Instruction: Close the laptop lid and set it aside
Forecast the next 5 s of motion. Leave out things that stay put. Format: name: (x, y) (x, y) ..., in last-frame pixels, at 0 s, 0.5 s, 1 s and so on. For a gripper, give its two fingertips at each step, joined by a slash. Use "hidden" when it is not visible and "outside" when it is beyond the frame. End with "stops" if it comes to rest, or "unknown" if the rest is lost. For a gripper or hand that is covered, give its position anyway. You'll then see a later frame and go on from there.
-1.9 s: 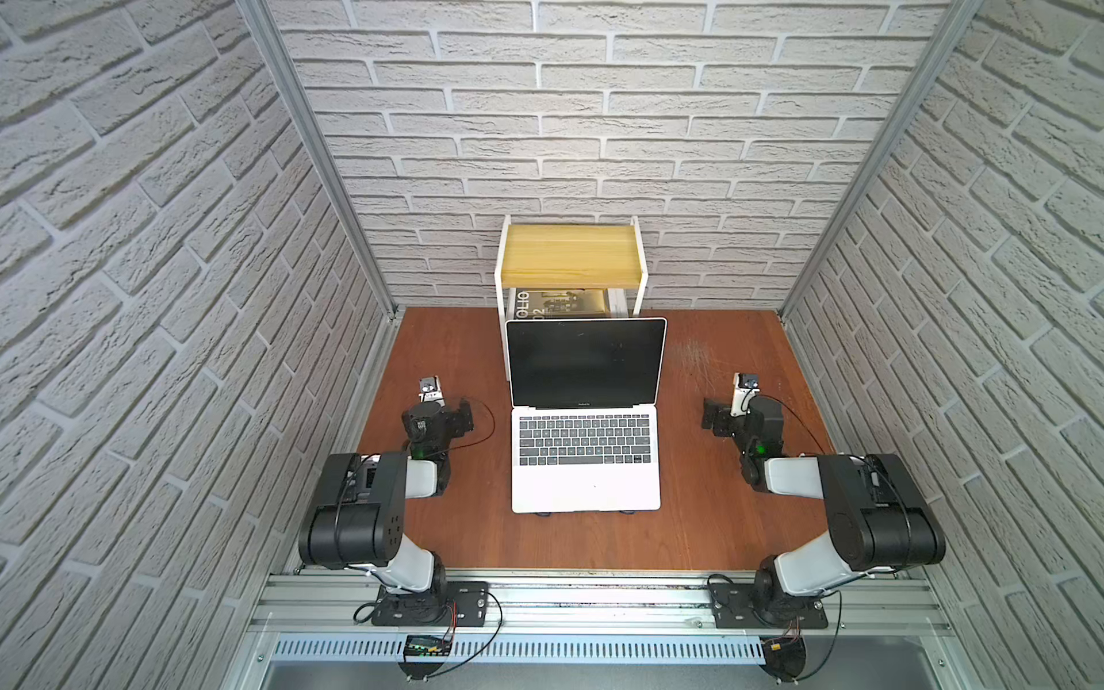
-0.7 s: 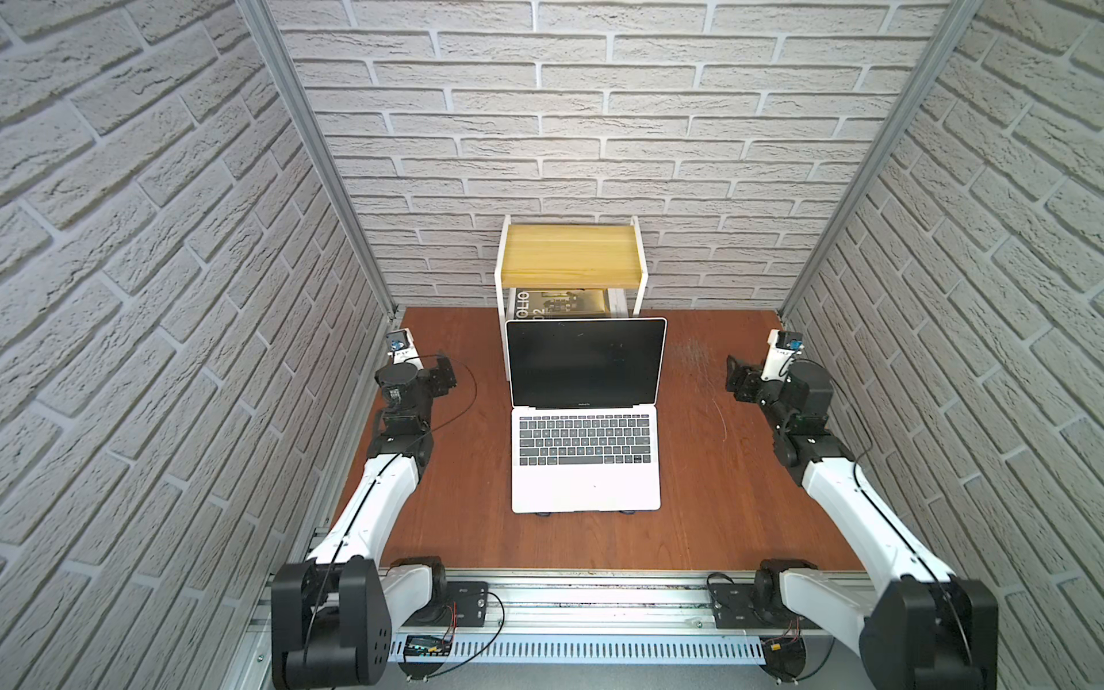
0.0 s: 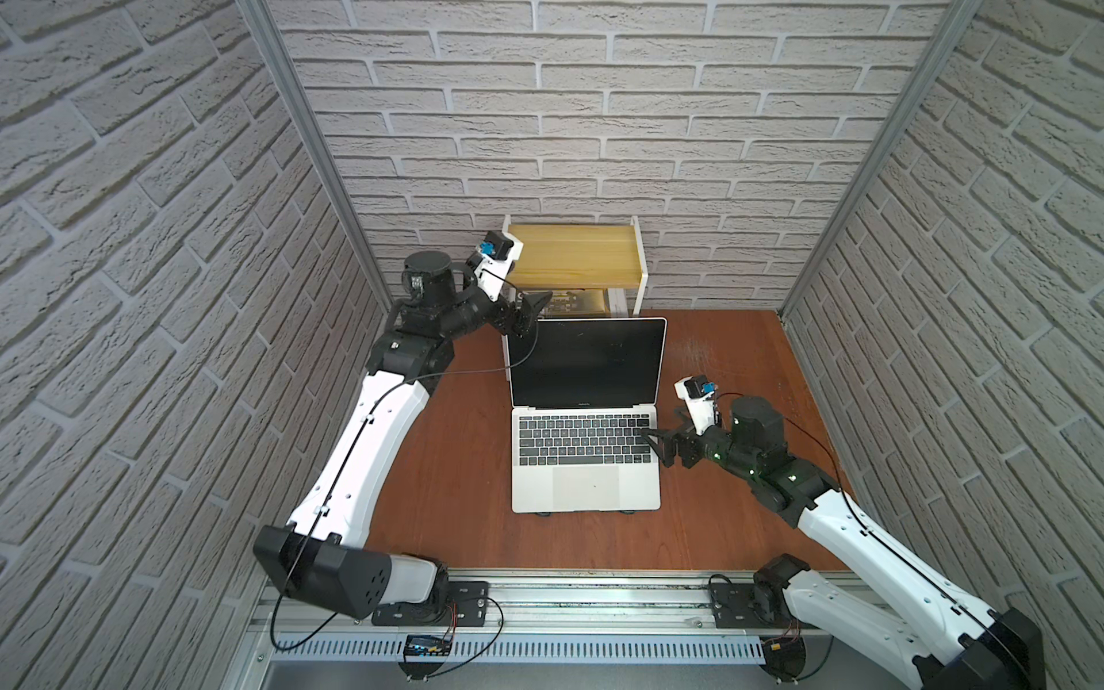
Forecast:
silver laptop: (585, 414) (585, 414) (585, 414) (585, 414) (585, 415) (586, 417) (587, 422) (588, 427) (588, 430) (588, 433) (590, 440)
left gripper: (533, 298)/(552, 293) (573, 298)/(585, 309) (584, 316)/(584, 330) (588, 323)/(582, 339) (590, 327)/(581, 345) (595, 335)/(587, 354) (599, 344)/(589, 364) (600, 353)/(590, 374) (602, 362)/(592, 381) (607, 374)/(597, 392) (614, 386)/(605, 405)
right gripper: (635, 430)/(659, 433) (626, 430)/(642, 442) (638, 427)/(650, 444) (638, 427)/(649, 446) (642, 426)/(650, 447) (648, 426)/(652, 447) (650, 424)/(653, 446) (651, 423)/(654, 445) (652, 423)/(656, 445) (652, 423)/(656, 445) (669, 426)/(671, 450)

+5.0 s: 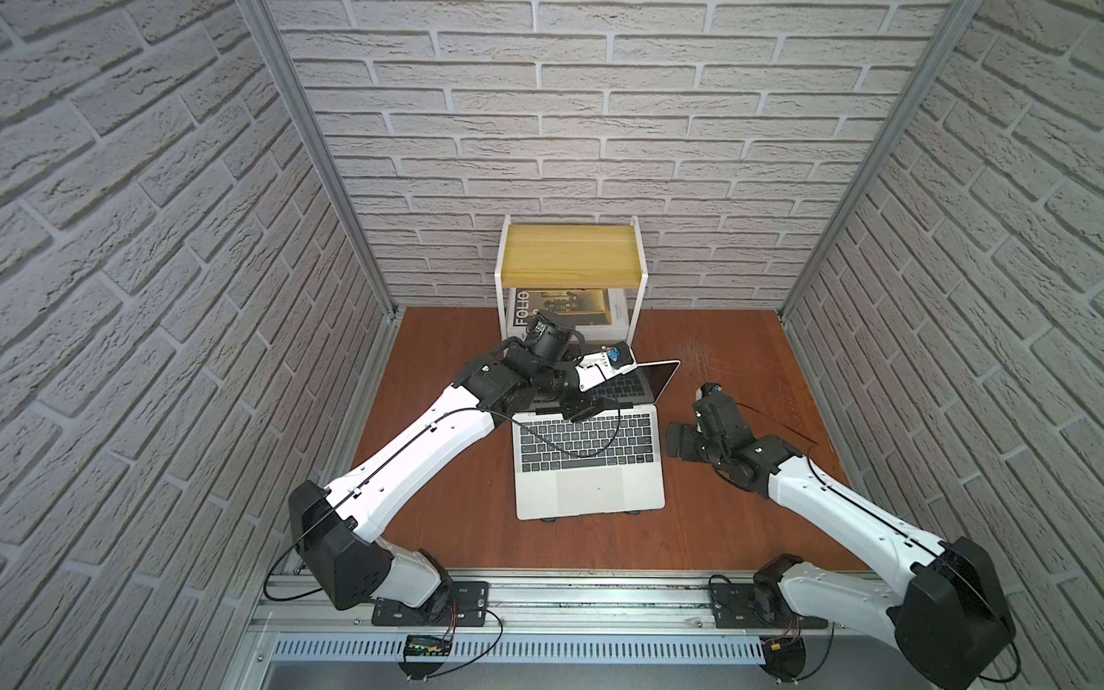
left gripper: (614, 386)/(605, 405) (620, 403)/(614, 422) (626, 423)/(623, 443) (630, 442)/(626, 461) (630, 447)/(628, 467) (624, 443)/(626, 464) (612, 409)/(624, 418) (552, 395)/(551, 413) (529, 395)/(522, 415) (526, 405)/(519, 424) (524, 414)/(518, 433)
right gripper: (669, 426)/(671, 450) (691, 393)/(697, 421) (676, 362)/(687, 393) (631, 366)/(643, 393) (631, 367)/(643, 393) (628, 381)/(640, 407) (623, 385)/(635, 411) (628, 392)/(638, 418) (629, 398)/(639, 423) (628, 403)/(638, 428) (631, 413)/(641, 438)

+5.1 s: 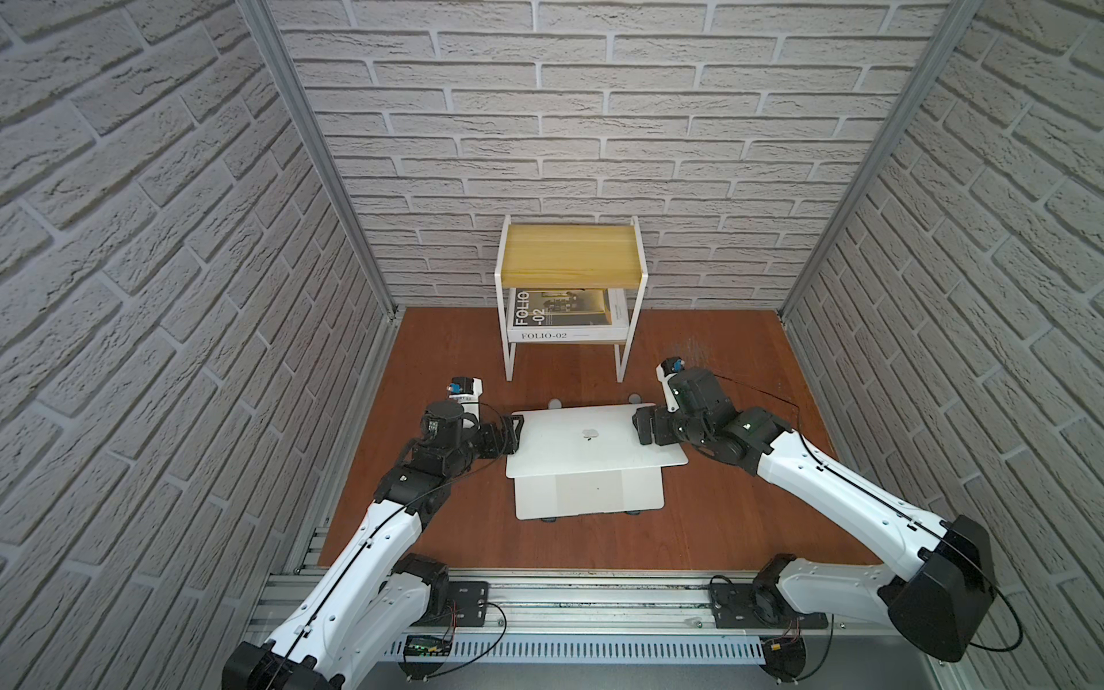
silver laptop: (592, 461) (592, 461) (592, 461) (592, 461) (591, 459) (591, 454) (590, 448) (589, 443) stops
grey folding laptop stand: (592, 457) (592, 457) (592, 457) (592, 457) (592, 456) (594, 450) (595, 445) (593, 439) stops
right gripper: (631, 416)/(642, 440) (633, 419)/(643, 442) (635, 425)/(647, 449) (634, 437)/(647, 457) (634, 438)/(649, 457) (639, 438)/(652, 456) (642, 436)/(654, 453) (644, 430)/(656, 448) (645, 427)/(657, 444) (644, 433)/(658, 447) (641, 435)/(657, 447)

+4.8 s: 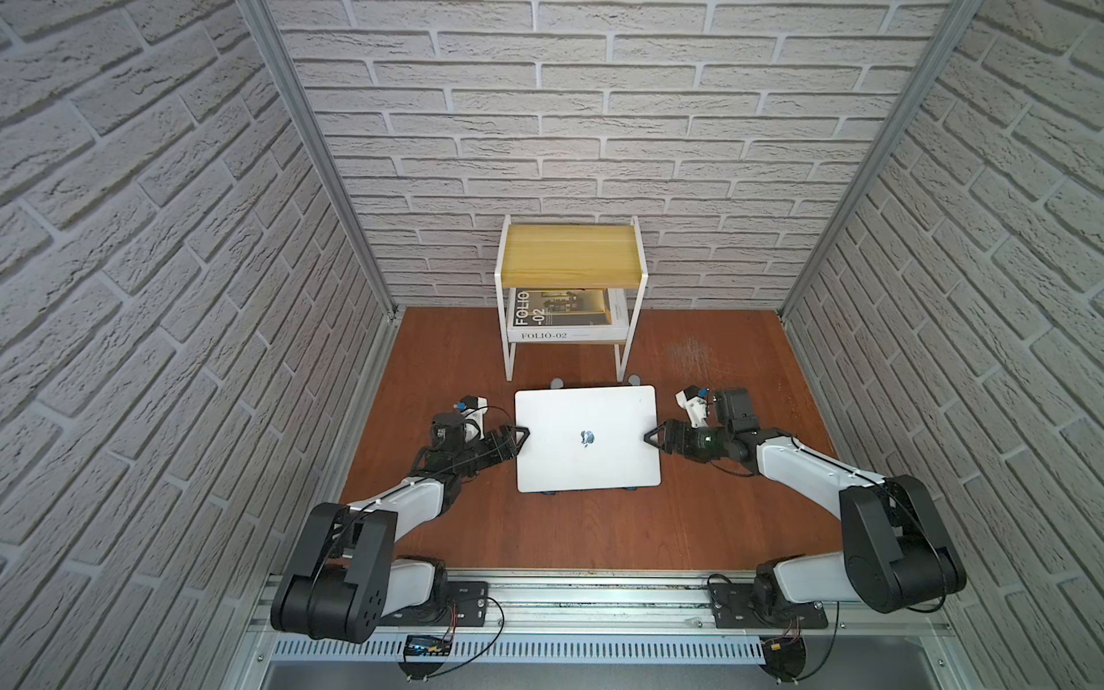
silver laptop: (588, 438) (588, 438) (587, 438) (586, 437) (585, 436) (564, 507) (566, 511) (566, 511) (563, 511) stops
left gripper: (530, 430)/(521, 443) (536, 431)/(527, 443) (535, 431)/(527, 443) (529, 430)/(522, 441) (523, 430)/(518, 440) (521, 426)/(516, 438) (511, 435)/(505, 454) (502, 462)/(499, 481) stops
right gripper: (643, 436)/(659, 448) (637, 434)/(653, 445) (636, 431)/(651, 441) (638, 427)/(651, 437) (640, 423)/(652, 433) (633, 428)/(647, 438) (635, 455)/(649, 464) (635, 480)/(649, 488) (618, 478)/(633, 488) (609, 481)/(624, 491) (603, 470)/(619, 481)

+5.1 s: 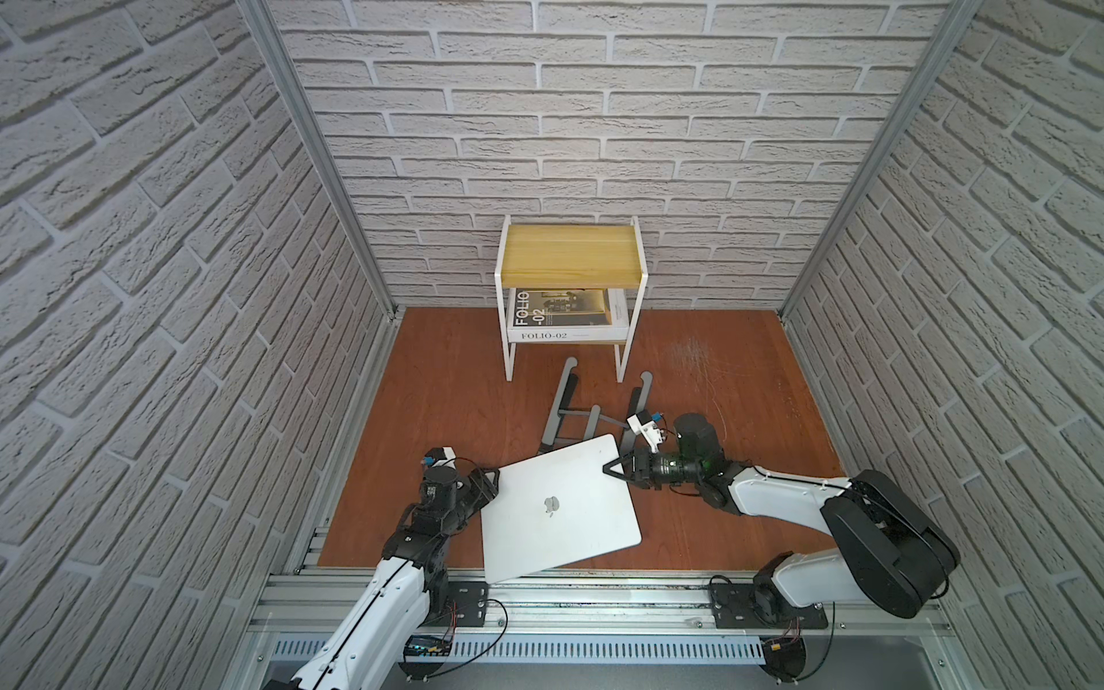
silver laptop: (555, 507) (566, 481) (566, 442) (568, 379) (562, 319) (560, 258) (564, 241) (571, 240) (571, 242) (577, 245) (580, 247)
left gripper: (500, 469)/(497, 486) (504, 426)/(500, 450) (490, 411)/(486, 431) (485, 400)/(483, 430) (493, 393)/(489, 421) (512, 364)/(505, 393) (512, 365)/(506, 394) (512, 369)/(507, 397) stops
right gripper: (602, 467)/(618, 478) (609, 438)/(624, 448) (612, 402)/(628, 412) (621, 340)/(637, 350) (612, 265)/(629, 277) (612, 217)/(629, 232) (620, 211)/(635, 227) (627, 216)/(641, 230) (626, 219)/(641, 233) (633, 218)/(647, 234) (634, 218)/(650, 236)

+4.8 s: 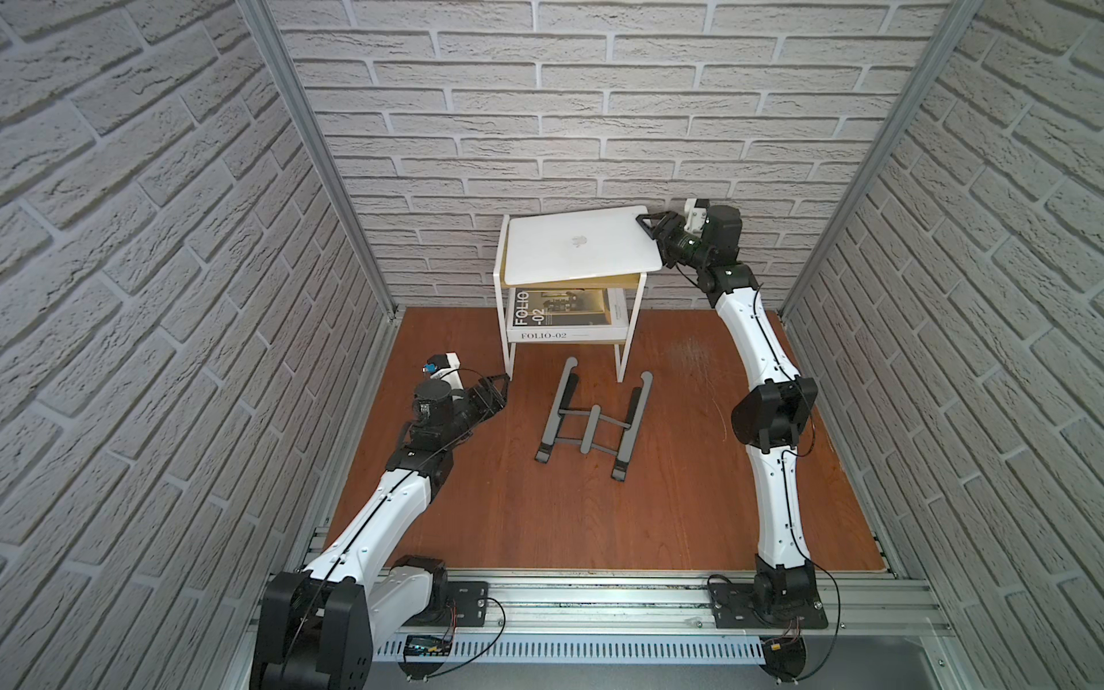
left gripper: (509, 374)/(505, 402) (507, 373)/(504, 402) (505, 373)/(502, 402) (491, 369)/(491, 401) (476, 362)/(480, 395) (435, 393)/(459, 402) (394, 424)/(439, 409) (380, 435)/(435, 411) (385, 431)/(440, 409) (389, 428)/(446, 407) (406, 413)/(465, 402)
right gripper: (637, 217)/(650, 235) (630, 218)/(649, 239) (624, 219)/(647, 243) (637, 219)/(663, 248) (690, 224)/(716, 254) (700, 303)/(737, 325) (710, 381)/(758, 397) (715, 412)/(767, 424) (717, 412)/(770, 421) (719, 412)/(772, 418) (707, 407)/(760, 409)

